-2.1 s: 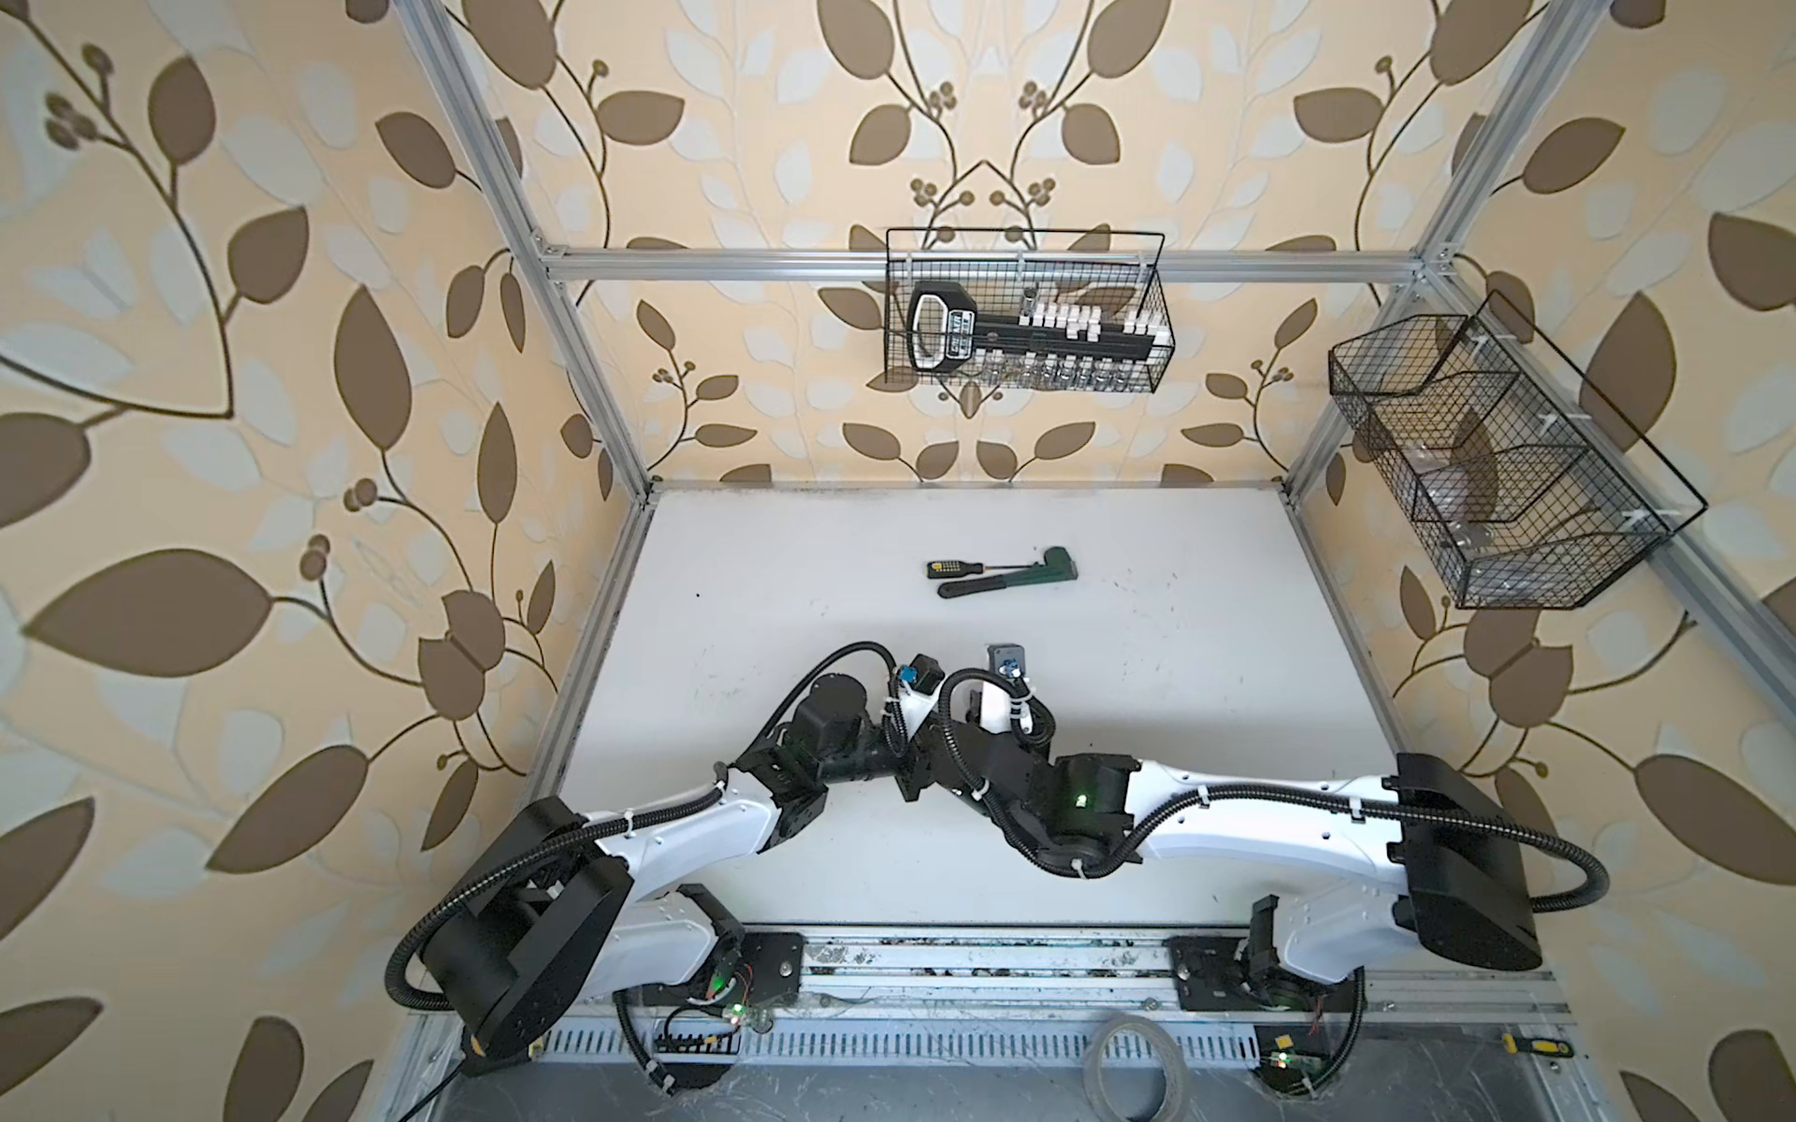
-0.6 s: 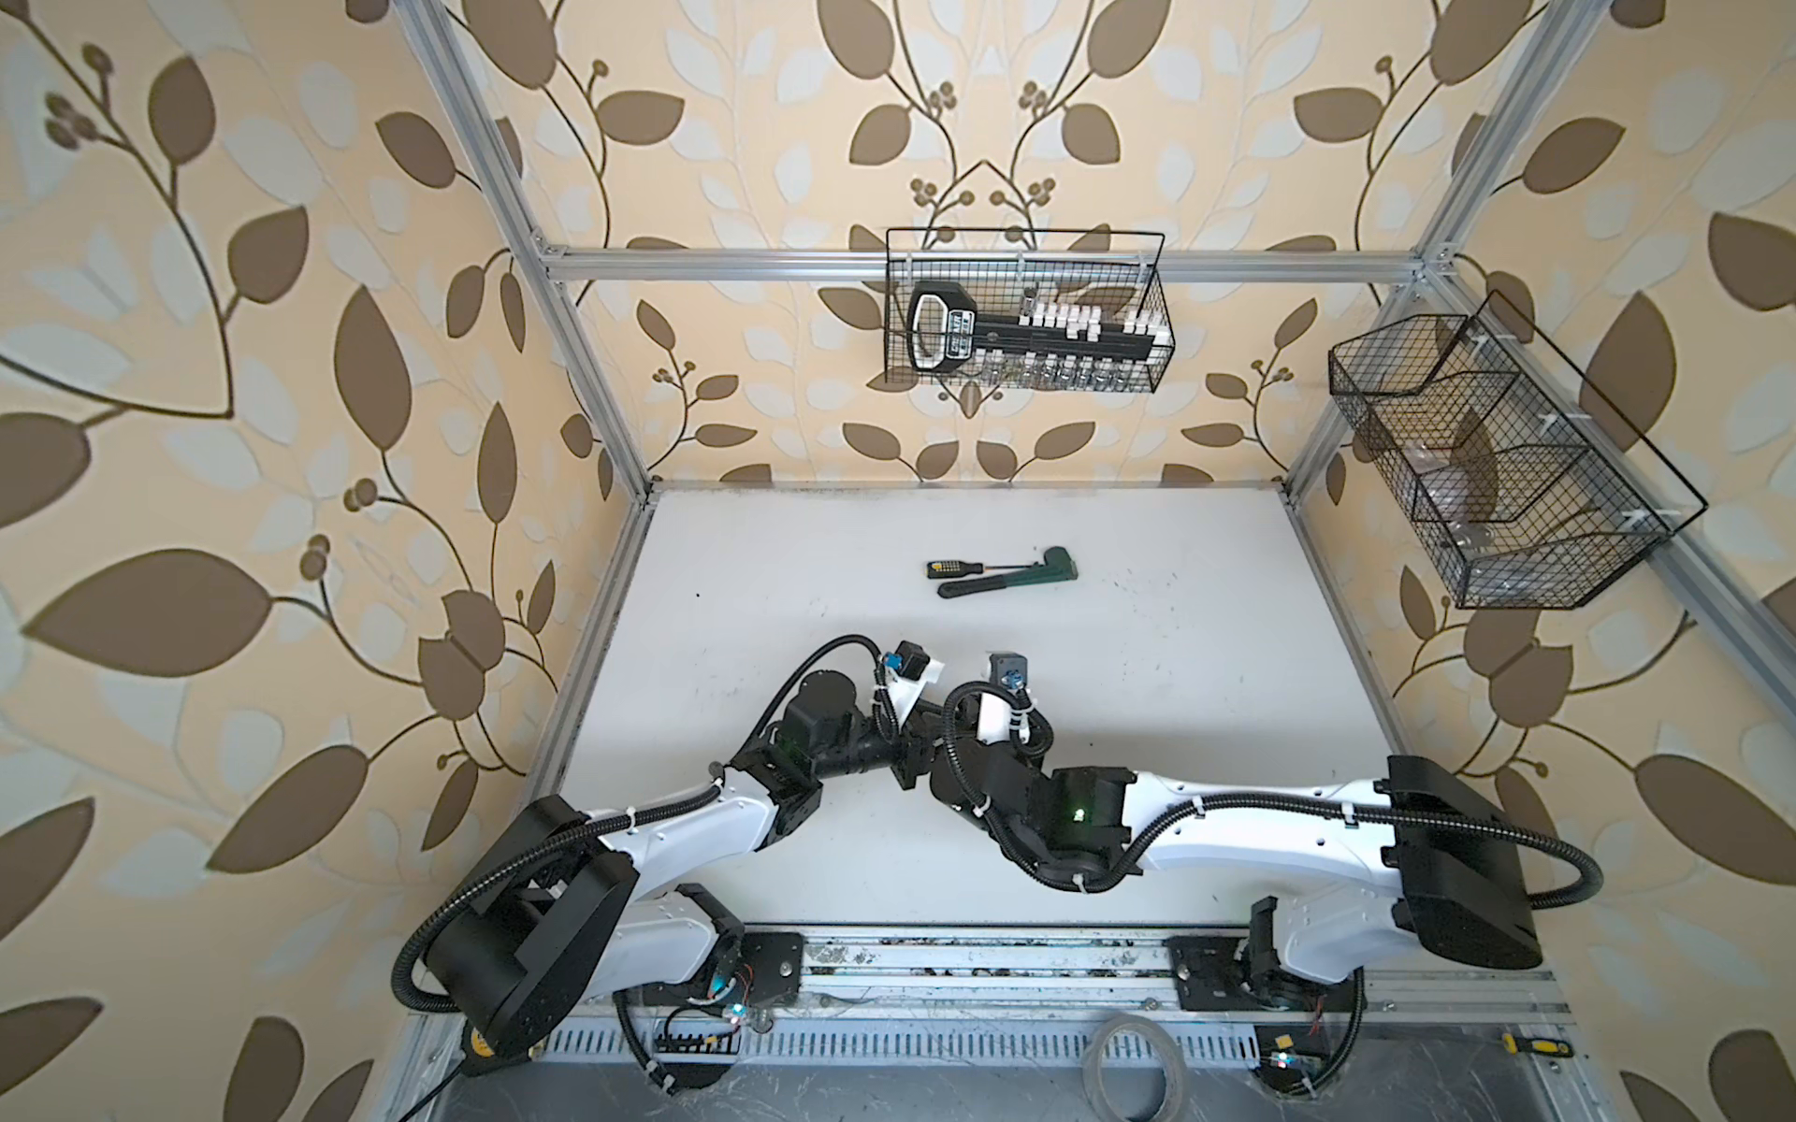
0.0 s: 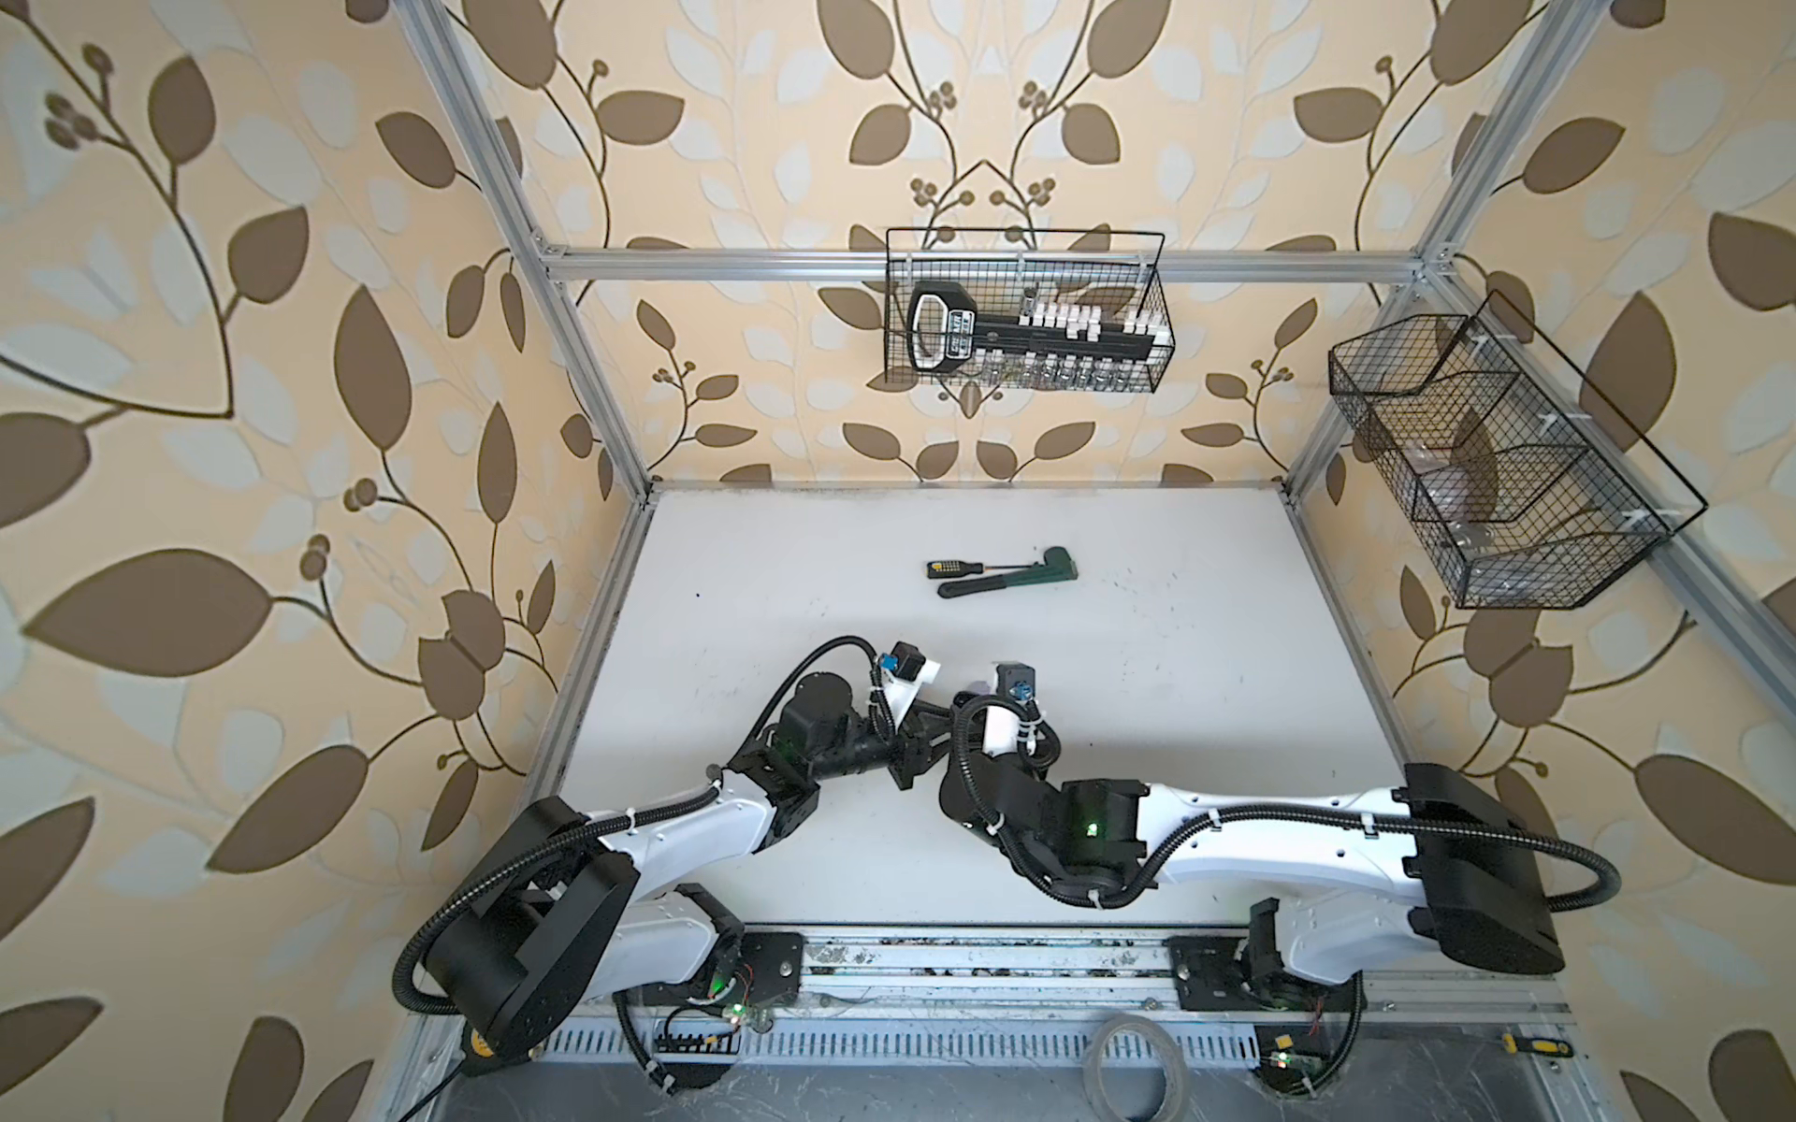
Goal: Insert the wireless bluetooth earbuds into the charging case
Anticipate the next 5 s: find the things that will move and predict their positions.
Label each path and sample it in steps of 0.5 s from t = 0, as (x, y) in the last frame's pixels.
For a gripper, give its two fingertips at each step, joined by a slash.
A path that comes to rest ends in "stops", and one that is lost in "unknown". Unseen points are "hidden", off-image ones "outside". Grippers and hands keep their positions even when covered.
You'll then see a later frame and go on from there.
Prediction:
robot's right gripper: (953, 710)/(991, 709) (968, 712)/(1015, 706) (1004, 726)/(1032, 722) (993, 729)/(1021, 725) (985, 731)/(1014, 726) (989, 729)/(1018, 724) (993, 722)/(1022, 718) (986, 725)/(1018, 720) (977, 725)/(1012, 720) (963, 725)/(1004, 718) (1033, 697)/(1077, 696)

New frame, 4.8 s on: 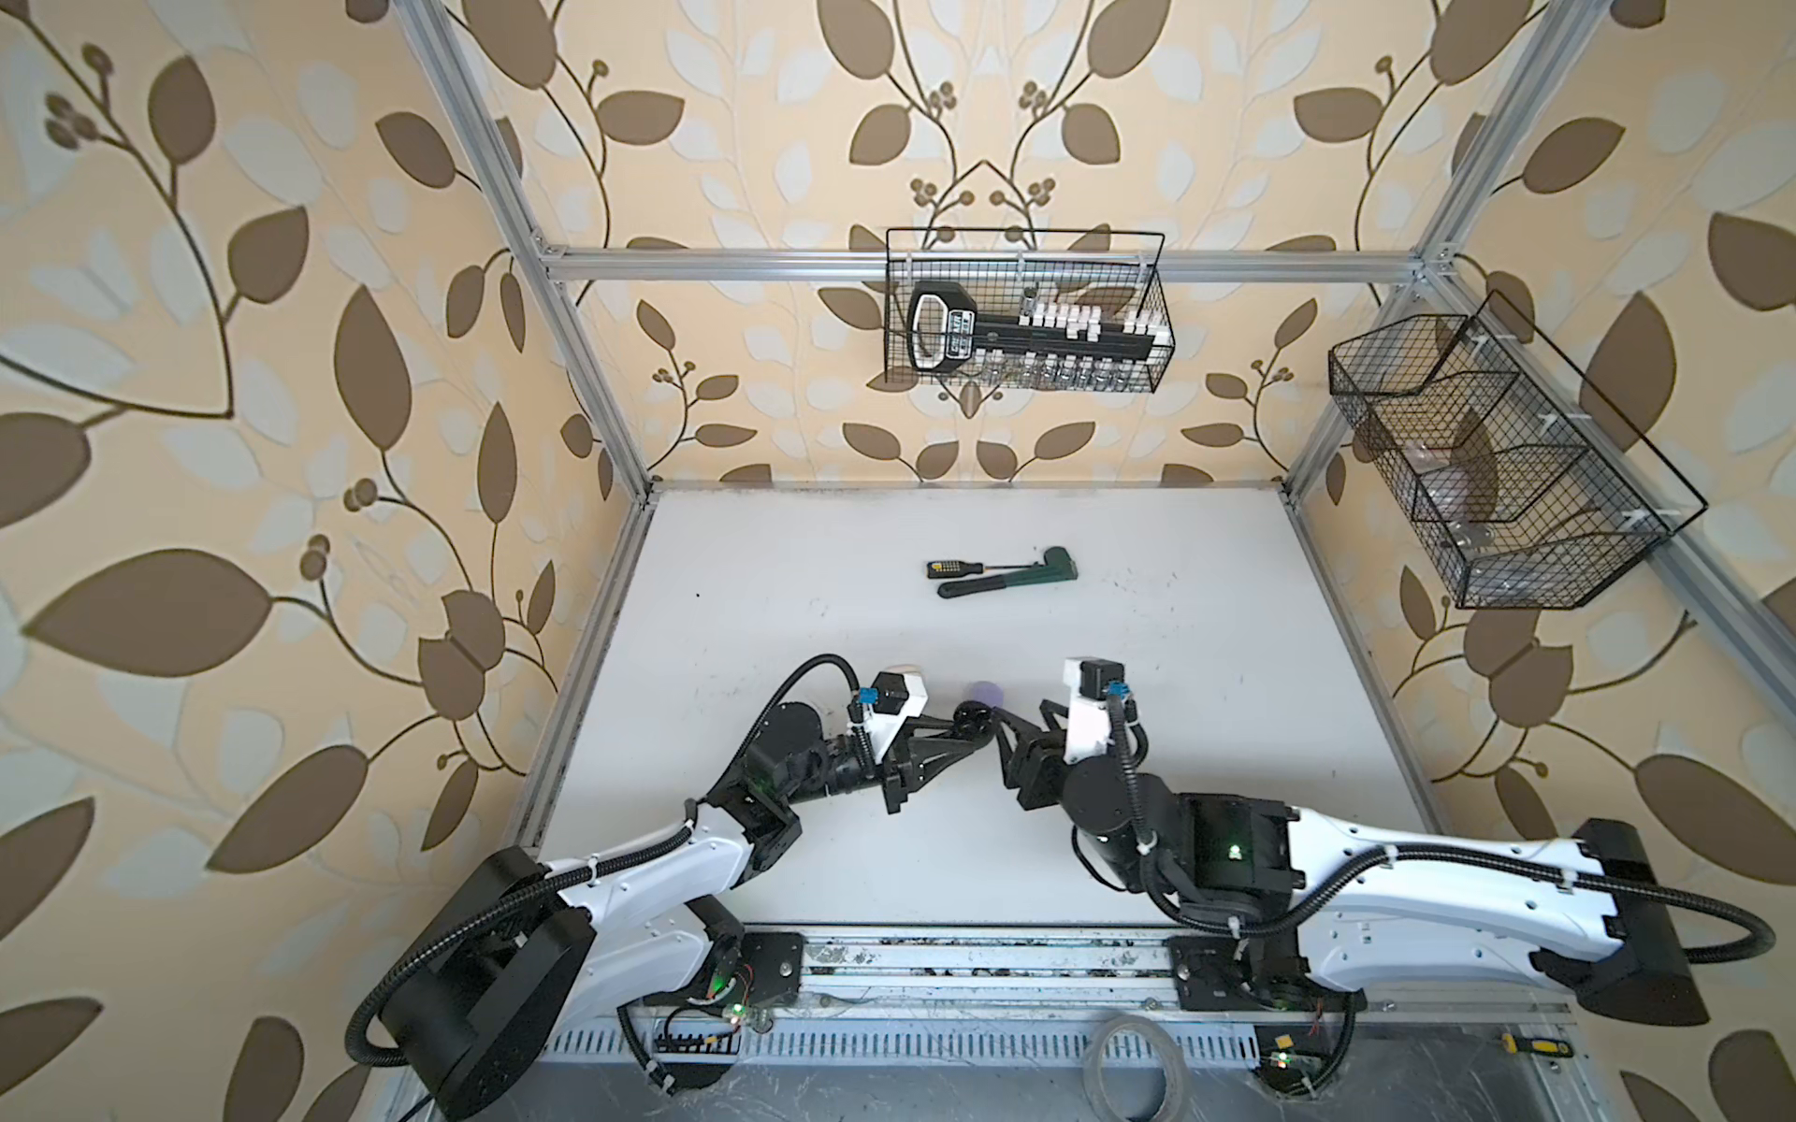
black round charging case: (974, 721) (983, 744) (992, 760) (993, 766) (993, 768) (993, 764) (992, 766) (990, 763) (988, 755) (901, 648) (839, 682)
robot's left gripper: (966, 730)/(971, 744) (978, 756)/(981, 772) (987, 773)/(989, 790) (987, 775)/(988, 792) (985, 779)/(987, 796) (983, 774)/(984, 792) (985, 775)/(986, 793) (987, 785)/(987, 803) (978, 751)/(983, 766) (897, 659)/(907, 659) (842, 690)/(851, 684)
robot's right gripper: (997, 712)/(1041, 707) (1047, 694)/(1087, 697) (1003, 702)/(1036, 698) (992, 710)/(1022, 704) (984, 722)/(1011, 713) (1002, 731)/(1029, 723) (994, 742)/(1021, 726) (997, 752)/(1023, 729) (1028, 733)/(1064, 712) (1135, 623)/(1201, 638) (1208, 621)/(1288, 647)

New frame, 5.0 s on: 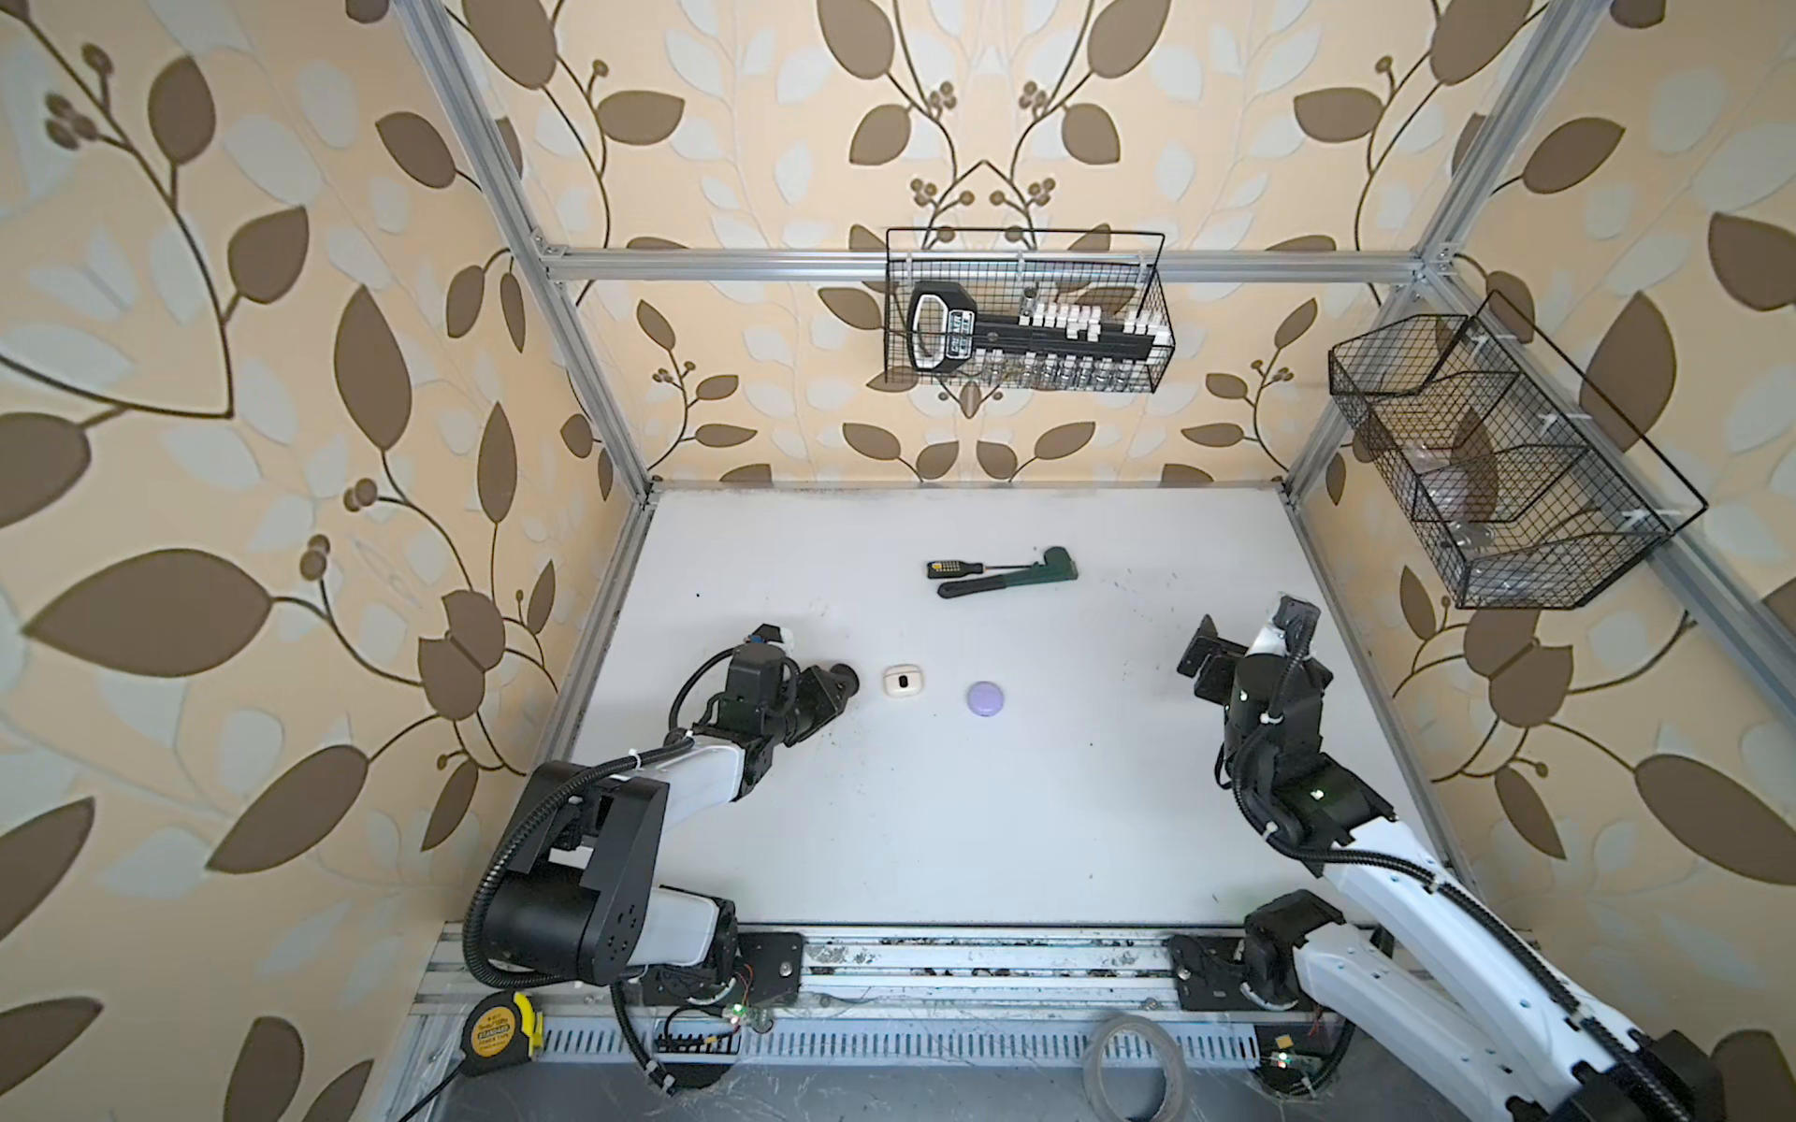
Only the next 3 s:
robot's left gripper: (842, 690)/(851, 684) (836, 705)/(847, 697) (789, 705)/(838, 675) (711, 689)/(776, 661) (674, 714)/(746, 693) (687, 669)/(755, 652) (693, 670)/(760, 655)
robot's right gripper: (1208, 621)/(1288, 647) (1209, 654)/(1282, 674) (1175, 651)/(1244, 656) stops

